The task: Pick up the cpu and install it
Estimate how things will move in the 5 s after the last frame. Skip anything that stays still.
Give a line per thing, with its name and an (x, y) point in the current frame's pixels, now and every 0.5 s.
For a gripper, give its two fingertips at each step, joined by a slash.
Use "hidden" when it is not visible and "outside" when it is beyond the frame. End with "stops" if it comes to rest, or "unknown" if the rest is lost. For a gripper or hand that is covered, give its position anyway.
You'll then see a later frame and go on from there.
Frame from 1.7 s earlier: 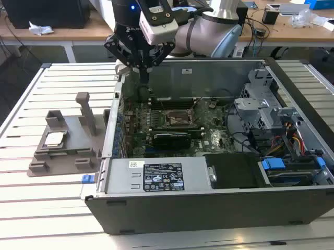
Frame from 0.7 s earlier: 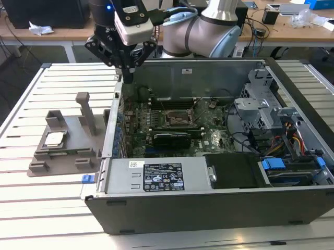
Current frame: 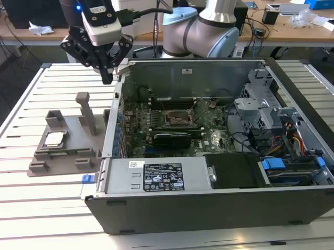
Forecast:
gripper: (101, 96)/(101, 96) (93, 97)/(92, 97) (81, 97)/(81, 97) (72, 98)/(71, 98) (61, 98)/(61, 98) (52, 99)/(52, 99) (42, 100)/(41, 100) (33, 100)/(33, 100) (25, 101)/(25, 101) (19, 101)/(18, 101) (14, 101)/(14, 101)

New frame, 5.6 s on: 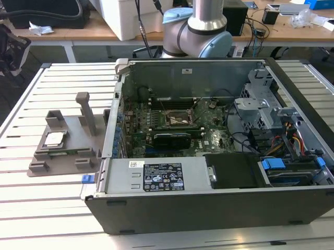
gripper: (9, 102)/(9, 102) (4, 102)/(4, 102) outside outside outside (1, 103)/outside (11, 102)/outside (12, 102)/outside (12, 103)/outside (13, 103)/outside (15, 105)/outside

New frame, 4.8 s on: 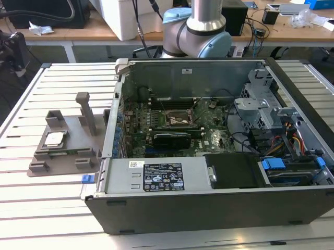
gripper: (14, 104)/outside (21, 109)/outside (29, 113)/(3, 115) (33, 117)/(8, 118) (37, 121)/(12, 122) (39, 123)/(15, 125) (42, 126)/(18, 128) (44, 129)/(20, 130) (46, 131)/(23, 133) (48, 134)/(25, 135) (49, 136)/(27, 137)

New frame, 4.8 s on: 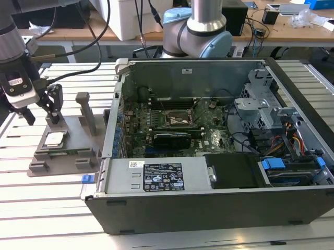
gripper: (49, 135)/(26, 136) (50, 137)/(28, 138) (51, 139)/(29, 140) (53, 141)/(31, 142) (54, 142)/(32, 143) (55, 144)/(34, 146) (58, 145)/(37, 147) (57, 146)/(36, 147) (58, 146)/(37, 148) stops

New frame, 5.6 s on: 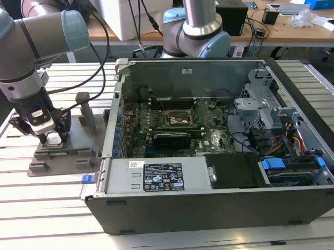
silver square cpu: (54, 139) (53, 137) (52, 134) (51, 132) (48, 128) (43, 119) (38, 110) (32, 102) (29, 94) (27, 88) (25, 82)
gripper: (58, 149)/(39, 152) (57, 150)/(40, 152) (57, 150)/(40, 152) (57, 149)/(39, 151) (51, 141)/(33, 143) (47, 134)/(28, 136) (42, 127)/(22, 129) (37, 120)/(16, 122) (30, 108)/(7, 110) (24, 99)/(0, 101) (20, 93)/outside

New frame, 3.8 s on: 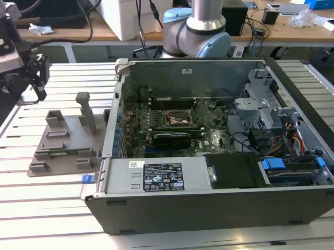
silver square cpu: (29, 96) (27, 91) (26, 85) (24, 79) (28, 75) (43, 75) (59, 75) (75, 75) (92, 75) (110, 75) (127, 75)
gripper: (32, 112)/(10, 114) (26, 103)/(3, 104) (21, 95)/outside (20, 93)/outside (32, 93)/(8, 94) (47, 92)/(23, 93) (63, 91)/(39, 92) (77, 90)/(54, 92) (97, 89)/(74, 91) (115, 88)/(93, 90) (132, 87)/(110, 88)

